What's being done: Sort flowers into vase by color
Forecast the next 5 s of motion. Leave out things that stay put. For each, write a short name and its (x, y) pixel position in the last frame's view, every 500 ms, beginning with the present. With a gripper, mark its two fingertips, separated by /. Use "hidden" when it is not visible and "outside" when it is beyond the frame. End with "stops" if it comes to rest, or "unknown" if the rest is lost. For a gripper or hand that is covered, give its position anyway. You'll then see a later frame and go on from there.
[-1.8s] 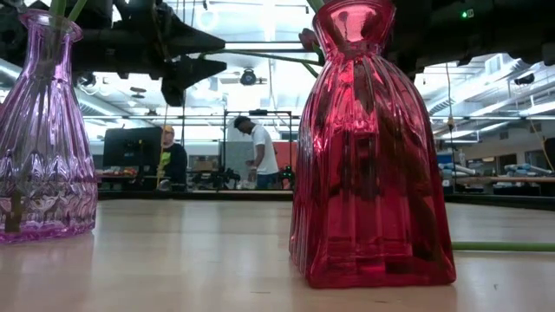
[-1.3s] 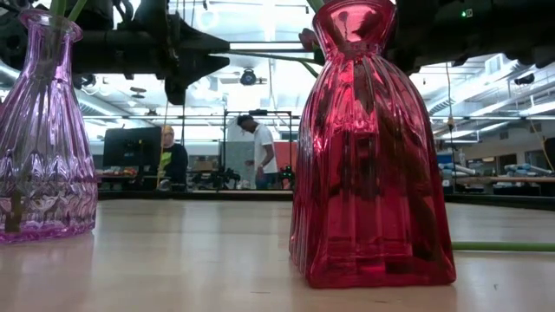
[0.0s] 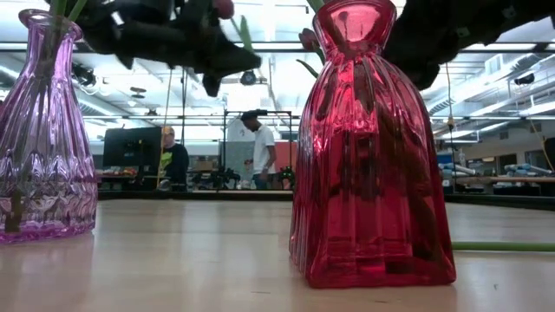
dark pink tulip: (251, 54) (295, 42) (299, 42) (310, 54) (320, 61) (333, 71) hidden hidden hidden hidden hidden
robot's left gripper: (258, 63)/(258, 62) (296, 38)/(297, 37) (302, 40)/(303, 39) (314, 56)/(315, 55) (325, 62)/(325, 62) (341, 74)/(342, 73) (349, 99)/(351, 94) (332, 85)/(334, 76) (315, 71)/(315, 63) (262, 46)/(261, 36) (227, 36)/(225, 24)
robot's right gripper: (353, 56)/(353, 69) (396, 122)/(398, 127) (395, 126)/(397, 134) (393, 125)/(395, 133) (392, 123)/(394, 132) (390, 124)/(392, 134) (392, 125)/(393, 134) (389, 121)/(391, 131) (391, 120)/(392, 130) (407, 124)/(403, 137) (464, 124)/(446, 141)

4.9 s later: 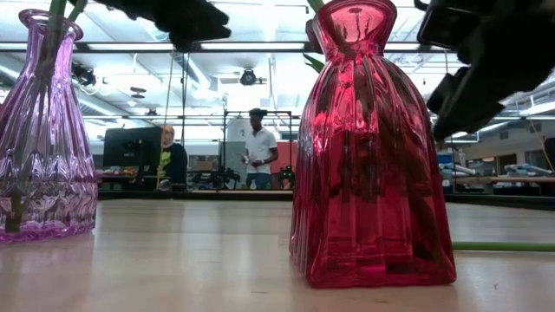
light pink tulip: (529, 247) (529, 247) (529, 246) (529, 241) (516, 177) (479, 140) (466, 143) (476, 142) (486, 141) (482, 129) (460, 100)
robot's left gripper: (233, 34)/(231, 22) (222, 52)/(222, 40) (221, 50)/(221, 35) (220, 50)/(221, 32) (204, 59)/(203, 44) (195, 56)/(192, 44) (191, 53)/(188, 40) (193, 59)/(191, 46) (191, 59)/(188, 47) (189, 29)/(187, 15) (189, 35)/(184, 30)
robot's right gripper: (439, 116)/(426, 133) outside outside outside outside (442, 148)/(442, 148) (429, 148)/(428, 148) (435, 148)/(434, 148) (452, 149)/(451, 149) (457, 130)/(456, 130) (427, 117)/(426, 118)

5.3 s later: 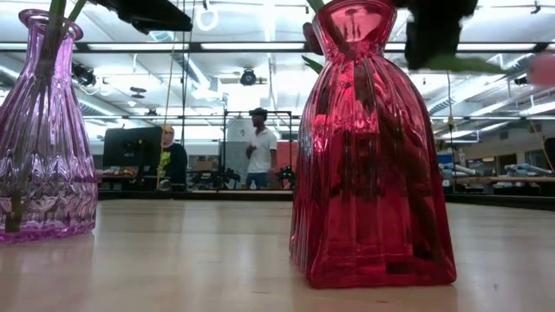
light pink tulip: (455, 63) (451, 14) hidden (386, 7) hidden hidden hidden hidden hidden hidden hidden
robot's left gripper: (192, 29)/(190, 24) (193, 18)/(191, 6) outside outside outside (251, 7)/outside (252, 4)/(253, 2) outside outside outside outside
robot's right gripper: (419, 75)/(418, 77) outside outside outside outside outside outside outside outside outside outside

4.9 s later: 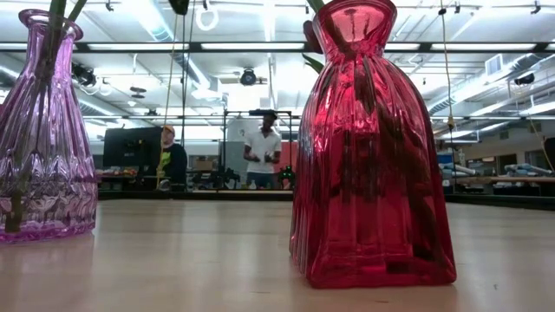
light pink tulip: hidden hidden hidden hidden hidden hidden hidden hidden (369, 26) (371, 80) (362, 87)

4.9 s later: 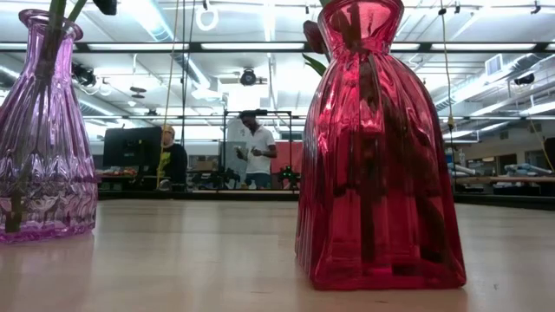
robot's left gripper: outside (128, 1)/outside (139, 29)/(127, 9) (146, 49)/(133, 30) (146, 61)/(133, 46) (148, 55)/(141, 44) (151, 60)/(147, 50) stops
robot's right gripper: outside outside outside outside/(449, 11) (450, 6)/(443, 21) (437, 29)/(434, 37) stops

